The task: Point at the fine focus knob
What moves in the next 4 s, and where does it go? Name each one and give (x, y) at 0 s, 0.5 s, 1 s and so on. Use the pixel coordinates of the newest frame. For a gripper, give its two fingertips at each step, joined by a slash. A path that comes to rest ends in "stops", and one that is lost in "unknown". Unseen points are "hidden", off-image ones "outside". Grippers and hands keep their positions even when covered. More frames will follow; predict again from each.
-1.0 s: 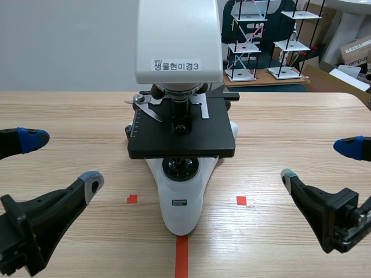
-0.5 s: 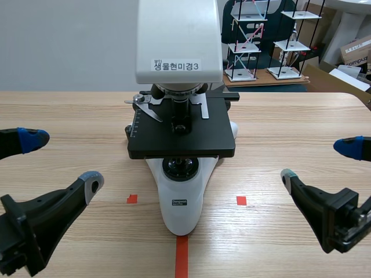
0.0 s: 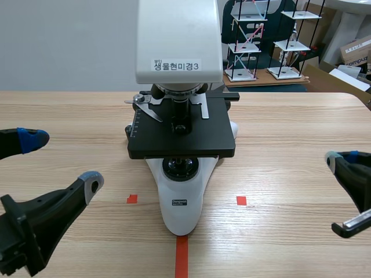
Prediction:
right gripper: (330, 156)/(328, 155) (346, 146)/(343, 145) (295, 106)/(292, 104) (268, 98)/(266, 97) (252, 100)/(250, 100) (249, 101)/(247, 101) stops

